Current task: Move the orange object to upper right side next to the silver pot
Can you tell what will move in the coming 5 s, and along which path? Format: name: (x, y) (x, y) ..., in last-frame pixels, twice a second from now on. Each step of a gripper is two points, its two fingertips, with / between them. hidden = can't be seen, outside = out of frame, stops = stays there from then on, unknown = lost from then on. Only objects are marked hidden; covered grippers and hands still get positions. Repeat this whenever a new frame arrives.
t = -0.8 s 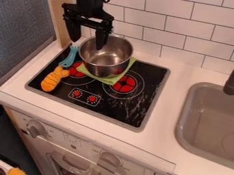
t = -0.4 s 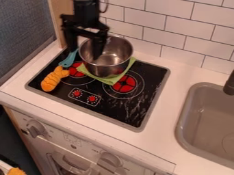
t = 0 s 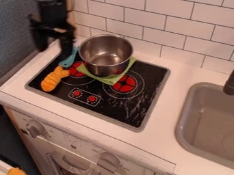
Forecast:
orange plush shrimp: (54, 79) (54, 79) (53, 78) (51, 77) (49, 75) (79, 76) (108, 77) (138, 78) (142, 84) (141, 86) (140, 85)
black robot gripper: (42, 51)/(67, 58) (34, 69)/(56, 76) (30, 81)/(49, 89) (30, 87)/(48, 93) (34, 89)/(44, 92) (63, 89)/(74, 92) (93, 89)/(104, 93) (122, 89)/(134, 94) (128, 96)/(139, 99) (124, 98)/(141, 103) (118, 87)/(144, 97)

